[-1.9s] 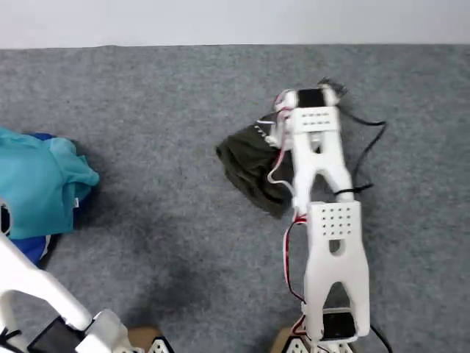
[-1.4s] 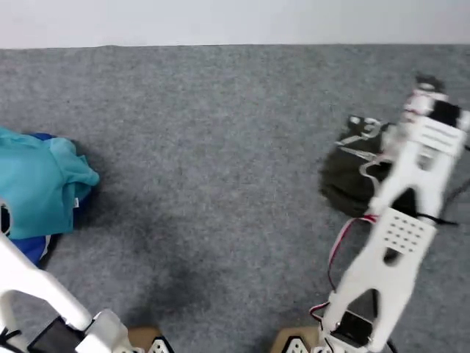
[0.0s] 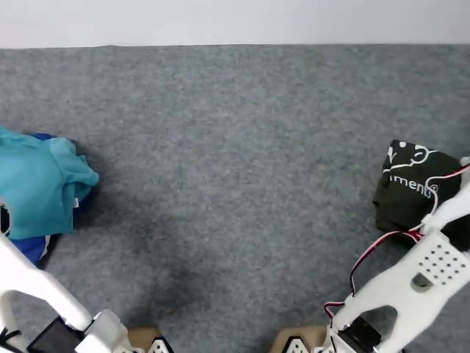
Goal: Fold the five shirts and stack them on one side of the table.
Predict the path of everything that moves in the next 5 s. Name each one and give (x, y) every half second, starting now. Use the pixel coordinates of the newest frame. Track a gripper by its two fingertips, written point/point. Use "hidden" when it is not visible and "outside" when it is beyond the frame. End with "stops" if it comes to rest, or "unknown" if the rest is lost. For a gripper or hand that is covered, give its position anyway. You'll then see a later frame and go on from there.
left gripper: (9, 213)/(1, 210) (9, 213)/(1, 210) (9, 213)/(1, 210) (9, 213)/(1, 210) (9, 213)/(1, 210) (9, 213)/(1, 210) (9, 213)/(1, 210) (9, 213)/(1, 210) (16, 212)/(3, 209) (32, 207)/(9, 204) (53, 194)/(27, 192)
right gripper: (464, 191)/(469, 195) (452, 196)/(464, 203) (444, 201)/(460, 210) (449, 205)/(463, 214) (455, 210)/(467, 218) (454, 205)/(467, 213) (450, 193)/(465, 201) (433, 181)/(450, 189) (405, 165)/(424, 170) (390, 156)/(411, 159) (330, 181)/(349, 176)

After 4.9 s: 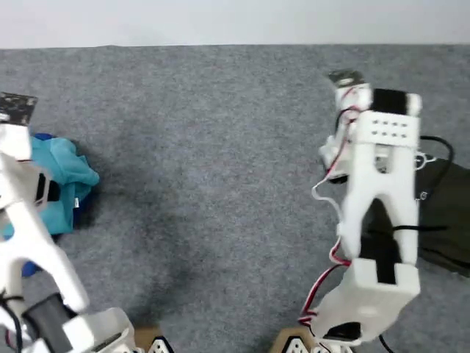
teal printed shirt: (34, 182) (34, 179) (26, 129) (98, 147) (169, 165) (173, 166) (175, 166) (175, 166) (177, 163) (188, 158) (198, 153)
left gripper: (53, 195)/(22, 193) (53, 193)/(47, 190) (22, 118)/(16, 116) (59, 142)/(52, 140) (95, 165)/(88, 163) (87, 172)/(70, 167) (48, 176)/(23, 174) outside outside outside (13, 207)/(1, 204)
right gripper: (336, 179)/(355, 174) (306, 188)/(322, 185) (306, 188)/(322, 185) (306, 188)/(322, 185) (306, 188)/(322, 185) (262, 171)/(281, 164) (205, 174)/(225, 161) (165, 199)/(181, 184) (166, 177)/(172, 172) (194, 142)/(200, 137) (222, 107)/(229, 101)

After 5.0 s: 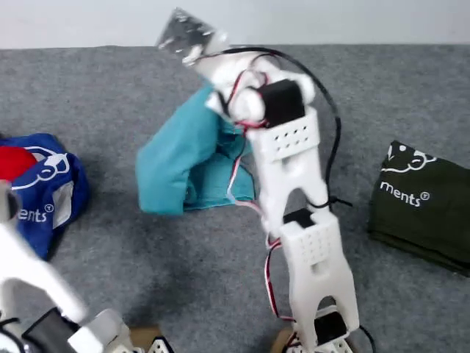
teal printed shirt: (198, 153) (225, 141) (202, 126) (153, 131) (155, 149) (177, 152) (179, 151) stops
left gripper: (13, 207)/(1, 204) (97, 183)/(74, 174) (63, 177)/(40, 172) (25, 176)/(4, 175) (51, 171)/(26, 168) (128, 177)/(104, 165) (181, 186)/(157, 169) (201, 191)/(176, 174) (187, 174)/(180, 170) (191, 185)/(170, 171) (182, 179)/(176, 174)
right gripper: (222, 107)/(229, 101) (263, 82)/(271, 76) (189, 35)/(199, 30) (142, 5)/(151, 1) (207, 63)/(214, 58) (253, 106)/(259, 101) (264, 109)/(270, 104) (267, 109)/(273, 104) (272, 107)/(278, 101) stops

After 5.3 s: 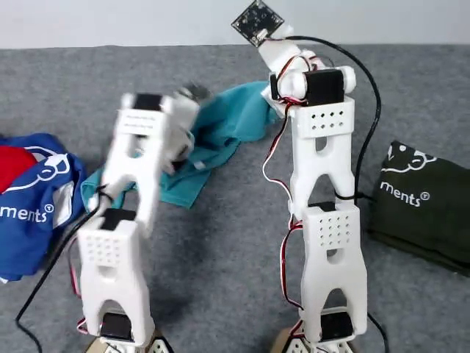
teal printed shirt: (184, 147) (196, 121) (186, 125) (192, 184) (197, 199) (198, 202) (198, 199) (198, 199) (199, 196) (199, 198) (197, 205)
left gripper: (171, 171)/(165, 166) (78, 69)/(71, 66) (26, 66)/(20, 63) (46, 118)/(40, 115) (78, 152)/(72, 150) (92, 167)/(86, 164) (93, 168)/(87, 165) (93, 168)/(87, 165) (93, 168)/(87, 165) (92, 165)/(86, 162) (90, 163)/(84, 160)
right gripper: (274, 104)/(280, 99) (308, 53)/(316, 47) (345, 37)/(354, 31) (295, 101)/(303, 96) (266, 120)/(273, 116) (257, 126)/(267, 119) (259, 125)/(273, 113) (255, 130)/(265, 122) (253, 124)/(261, 117) (257, 124)/(264, 119) (256, 148)/(268, 141)

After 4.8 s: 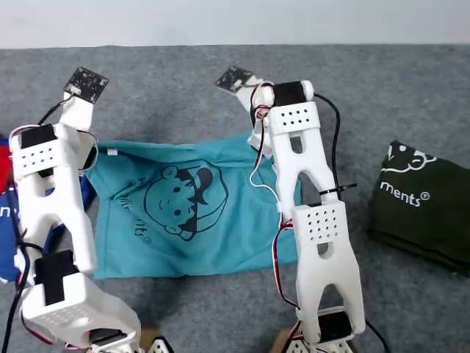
teal printed shirt: (197, 206) (197, 204) (197, 204) (197, 204) (199, 198) (198, 194) (199, 201) (200, 208) (200, 208) (197, 201) (190, 159)
left gripper: (90, 163)/(84, 160) (90, 163)/(84, 160) (92, 166)/(86, 163) (93, 168)/(87, 165) (92, 167)/(86, 164) (90, 148)/(84, 145) (93, 153)/(87, 150) (97, 166)/(91, 163) (99, 169)/(93, 166) (91, 153)/(85, 150) (50, 76)/(42, 74)
right gripper: (258, 147)/(267, 141) (251, 149)/(269, 141) (248, 141)/(267, 134) (247, 138)/(262, 132) (249, 117)/(257, 113) (254, 106)/(260, 102) (255, 126)/(262, 122) (253, 146)/(264, 141) (250, 157)/(267, 150) (256, 147)/(264, 143) (300, 73)/(308, 69)

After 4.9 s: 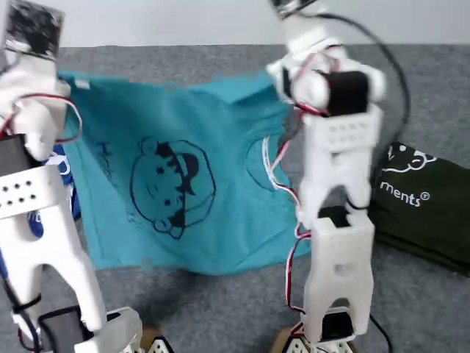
teal printed shirt: (185, 173) (209, 103) (219, 145) (229, 187) (229, 202) (224, 165) (224, 154) (223, 171) (222, 187) (223, 203) (224, 209)
left gripper: (59, 88)/(51, 86) (13, 26)/(6, 24) (32, 65)/(25, 63) (51, 105)/(43, 102) (93, 121)/(86, 119) (104, 71)/(98, 68) (119, 63)/(112, 61) (116, 97)/(110, 95) (114, 131)/(107, 128) (115, 167)/(108, 164) (116, 181)/(106, 177)
right gripper: (283, 87)/(291, 82) (367, 18)/(377, 13) (361, 50)/(371, 45) (355, 82)/(364, 77) (326, 94)/(333, 89) (311, 59)/(318, 54) (310, 57)/(317, 53) (309, 102)/(316, 97) (308, 147)/(315, 142) (304, 203)/(311, 198) (290, 247)/(297, 242)

